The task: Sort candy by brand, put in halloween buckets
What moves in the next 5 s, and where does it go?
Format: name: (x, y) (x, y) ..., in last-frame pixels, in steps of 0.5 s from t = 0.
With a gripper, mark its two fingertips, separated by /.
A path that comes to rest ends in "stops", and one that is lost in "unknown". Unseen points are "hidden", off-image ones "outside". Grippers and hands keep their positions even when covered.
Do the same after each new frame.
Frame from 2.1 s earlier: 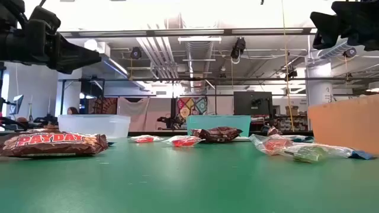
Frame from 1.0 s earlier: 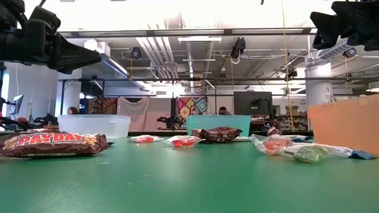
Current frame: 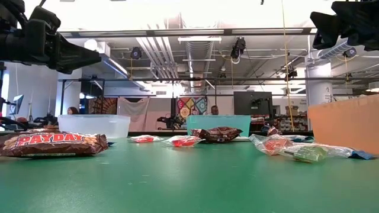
red lollipop in clear wrapper: (145, 139) (145, 139) (145, 139) (145, 139) (145, 139) (145, 139) (145, 139) (145, 139) (146, 135) (133, 115) (104, 98)
robot's left gripper: (100, 59)/(98, 56) (100, 59)/(98, 56) (100, 58)/(98, 55) (100, 40)/(98, 28) (107, 71)/(108, 60) (122, 57)/(123, 44) (138, 98)/(142, 97) (144, 128)/(148, 130) (144, 139)/(146, 140) (146, 103)/(146, 103) (99, 99)/(99, 99)
robot's right gripper: (331, 13)/(310, 21) (331, 13)/(311, 21) (331, 13)/(311, 21) (306, 19)/(295, 33) (286, 33)/(281, 47) (269, 42)/(269, 53) (261, 54)/(264, 64) (262, 53)/(264, 64) (262, 56)/(264, 66) (261, 55)/(264, 66) (260, 60)/(263, 71)

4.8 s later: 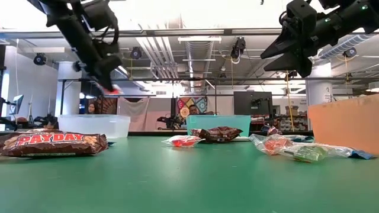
red lollipop in clear wrapper: (110, 91) (94, 109) hidden hidden hidden hidden hidden hidden hidden hidden hidden
brown PayDay candy bar: (220, 134) (220, 134) (220, 134) (220, 134) (220, 134) (220, 134) (258, 110) (306, 80) (354, 50) hidden hidden
robot's left gripper: (110, 91)/(110, 91) (95, 105)/(97, 105) (105, 94)/(109, 93) (116, 42)/(115, 36) (112, 32)/(110, 26) (117, 33)/(115, 27) (119, 35)/(118, 31) (120, 39)/(118, 35) (121, 54)/(118, 51) (118, 60)/(113, 57) (106, 94)/(99, 96)
robot's right gripper: (261, 57)/(264, 68) (259, 63)/(263, 74) (258, 61)/(261, 71) (248, 45)/(252, 60) (239, 74)/(239, 78) (225, 123)/(225, 121) (226, 131)/(226, 131) (245, 58)/(245, 58) (369, 37)/(369, 37) (370, 58)/(369, 59) (258, 43)/(258, 51)

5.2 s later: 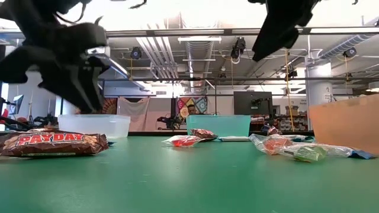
white and blue Hershey's bar: (96, 143) (96, 143) (113, 121) (130, 99) (145, 78) (156, 66) (167, 67) (198, 84) (221, 102) hidden hidden
robot's left gripper: (98, 110)/(90, 113) (94, 128)/(80, 133) (98, 143)/(86, 147) (106, 125)/(106, 125) (144, 66)/(144, 66) (149, 67)/(148, 67) (150, 63)/(148, 62) (145, 60)/(143, 56) (141, 62)/(139, 58) (140, 62)/(138, 59) (135, 69)/(132, 67)
robot's right gripper: (253, 53)/(253, 60) (237, 55)/(239, 67) (238, 55)/(240, 67) (237, 55)/(239, 67) (186, 51)/(188, 54) (165, 56)/(168, 56) (170, 51)/(170, 51) (216, 73)/(216, 73) (227, 99)/(228, 99) (211, 92)/(216, 94) (192, 91)/(196, 93)

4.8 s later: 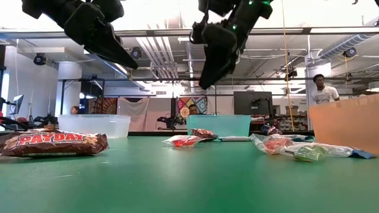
red lollipop in clear wrapper: (183, 141) (183, 141) (183, 141) (183, 141) (183, 141) (183, 141) (183, 141) (183, 141) (183, 137) (170, 120) (103, 88)
brown PayDay candy bar: (204, 135) (204, 135) (204, 135) (222, 95) hidden hidden hidden hidden hidden hidden hidden
robot's left gripper: (136, 67)/(134, 64) (135, 70)/(132, 67) (138, 67)/(136, 64) (138, 68)/(135, 65) (137, 68)/(133, 64) (141, 52)/(133, 47) (164, 77)/(156, 75) (181, 125)/(174, 130) (177, 138)/(175, 140) (168, 106)/(168, 106) (103, 82)/(103, 82)
robot's right gripper: (200, 86)/(202, 89) (193, 123)/(197, 120) (194, 138)/(196, 136) (197, 92)/(197, 92) (310, 9)/(310, 9) (358, 63)/(358, 66) (320, 55)/(321, 62) (302, 44)/(303, 54) (299, 45)/(300, 55) (295, 46)/(296, 56) (286, 41)/(286, 51)

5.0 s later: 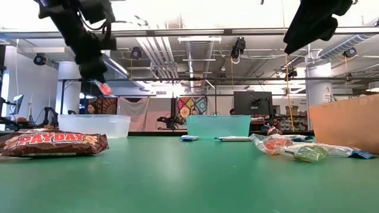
white and blue Hershey's bar: (234, 139) (234, 139) (234, 139) (234, 139) (234, 139) (234, 139) (233, 139) (232, 138) (218, 136) (203, 142) (200, 144)
robot's left gripper: (103, 82)/(103, 82) (94, 98)/(95, 99) (113, 81)/(114, 80) (105, 28)/(102, 25) (95, 16)/(91, 12) (95, 16)/(92, 12) (98, 16)/(94, 13) (99, 22)/(96, 19) (101, 21)/(98, 19) (102, 21)/(99, 18) (108, 25)/(105, 23)
robot's right gripper: (286, 41)/(286, 51) (282, 40)/(283, 49) (270, 41)/(273, 50) (246, 71)/(252, 76) (233, 105)/(232, 105) (233, 131)/(232, 128) (239, 142)/(238, 138) (239, 143)/(238, 142) (229, 138)/(229, 138) (186, 118)/(186, 118) (195, 118)/(195, 118)

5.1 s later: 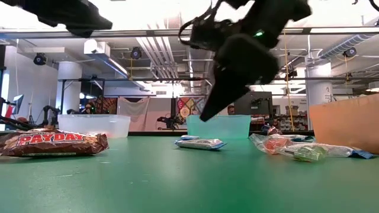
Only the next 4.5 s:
white and blue Hershey's bar: (200, 144) (200, 144) (200, 144) (189, 124) (190, 124) (190, 124) (189, 122) (204, 103) (213, 89) (214, 121)
robot's left gripper: (111, 26)/(108, 25) (160, 79)/(160, 79) (185, 129)/(185, 129) (178, 145)/(178, 145) (178, 146)/(178, 146) (179, 145)/(179, 145) (180, 144)/(180, 144) (168, 95)/(168, 95) (123, 71)/(123, 71) (92, 82)/(92, 82)
robot's right gripper: (202, 119)/(202, 119) (225, 98)/(225, 98) (232, 118)/(234, 120) (204, 135)/(214, 136) (200, 122)/(205, 116) (192, 125)/(192, 119) (189, 121)/(189, 121) (209, 95)/(209, 94) (213, 83)/(213, 83) (213, 99)/(217, 98)

